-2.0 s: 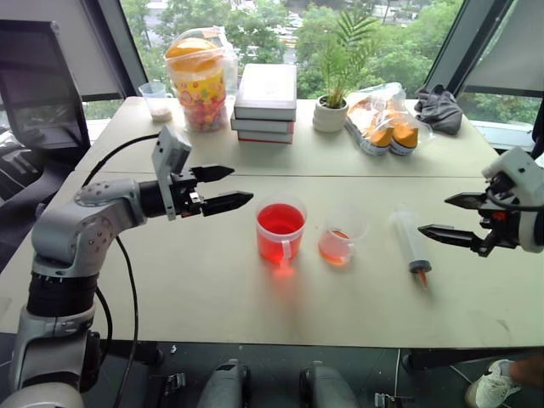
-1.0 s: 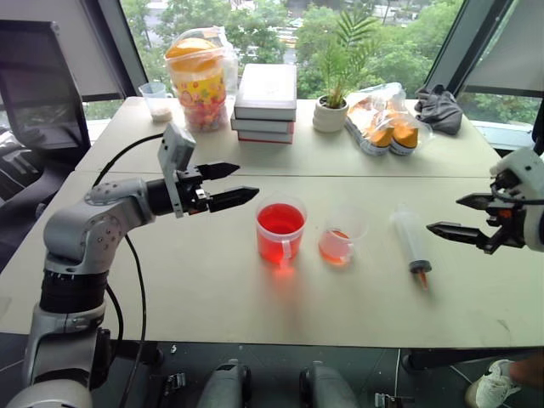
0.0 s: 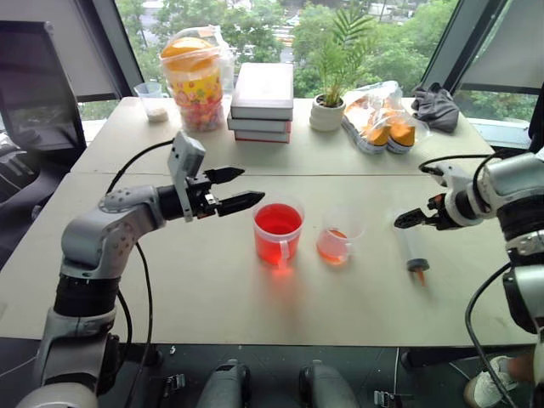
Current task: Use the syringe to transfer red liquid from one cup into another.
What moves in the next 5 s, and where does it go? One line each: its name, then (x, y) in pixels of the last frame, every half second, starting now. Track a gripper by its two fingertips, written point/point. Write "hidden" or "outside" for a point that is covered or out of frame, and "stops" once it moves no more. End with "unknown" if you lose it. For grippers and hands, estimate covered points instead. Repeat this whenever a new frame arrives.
clear syringe with orange tip: (411, 242) (416, 242) (424, 169) (371, 175) (318, 181) (285, 187) (286, 188) (287, 189) (288, 181) (288, 178) (284, 164)
left gripper: (246, 171)/(265, 194) (240, 173)/(261, 196) (232, 158)/(253, 180) (245, 146)/(264, 169) (258, 134)/(276, 158) (270, 129)/(286, 151) (279, 136)/(290, 148) (286, 139)/(293, 144) (287, 126)/(294, 131) (286, 122)/(293, 127) (274, 108)/(285, 131)
right gripper: (394, 224)/(399, 220) (394, 233)/(400, 227) (404, 163)/(411, 160) (352, 170)/(365, 163) (300, 177)/(320, 167) (268, 184)/(292, 172) (269, 185)/(293, 172) (272, 186)/(295, 173) (273, 182)/(296, 170) (272, 183)/(295, 171) (267, 171)/(292, 157)

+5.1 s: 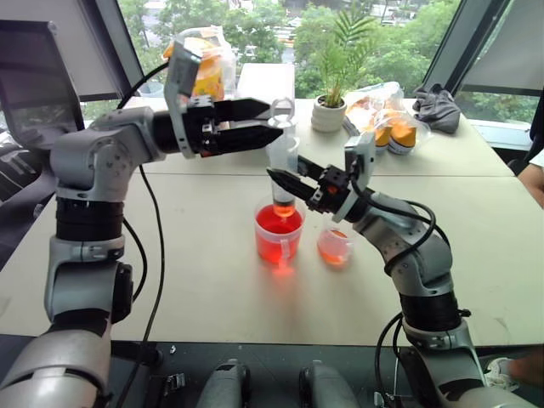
clear syringe with orange tip: (283, 161) (317, 163) (358, 165) (357, 172) (355, 174) (352, 177) (349, 180) (359, 175) (387, 180) (434, 189) (418, 241)
left gripper: (271, 105)/(284, 132) (295, 103)/(308, 128) (328, 93)/(343, 116) (367, 99)/(386, 124) (369, 113)/(383, 130) (366, 122)/(377, 134) (364, 131)/(371, 137) (347, 127)/(365, 146) (300, 133)/(318, 151) (254, 156)/(271, 174) (248, 156)/(266, 176)
right gripper: (266, 169)/(292, 155) (300, 168)/(326, 157) (340, 167)/(369, 160) (337, 174)/(366, 166) (336, 175)/(365, 165) (334, 176)/(363, 165) (332, 177)/(360, 165) (341, 170)/(372, 161) (370, 174)/(392, 167) (416, 180)/(422, 176) (401, 231)/(408, 225)

